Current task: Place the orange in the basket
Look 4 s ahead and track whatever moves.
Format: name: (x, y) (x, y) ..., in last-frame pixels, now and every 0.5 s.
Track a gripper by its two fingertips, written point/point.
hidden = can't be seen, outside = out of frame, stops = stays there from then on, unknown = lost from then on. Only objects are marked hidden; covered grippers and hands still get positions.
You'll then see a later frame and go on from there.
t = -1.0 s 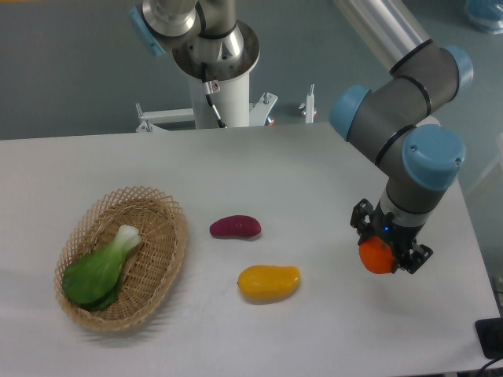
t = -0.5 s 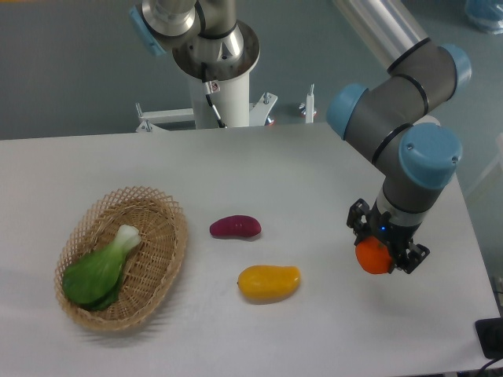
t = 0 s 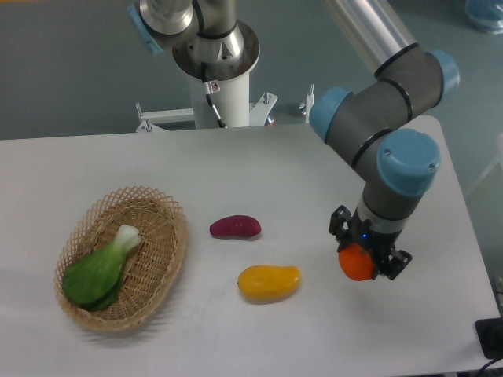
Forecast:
orange: (358, 262) (308, 276) (248, 278) (189, 281) (152, 282) (145, 281) (137, 263) stops
gripper: (373, 272)/(345, 251) (325, 286)/(297, 264) (245, 299)/(220, 275) (178, 293)/(158, 268) (160, 293)/(140, 270) (154, 295)/(131, 270) (152, 294)/(124, 262) (190, 295)/(157, 268) (310, 288)/(269, 265)

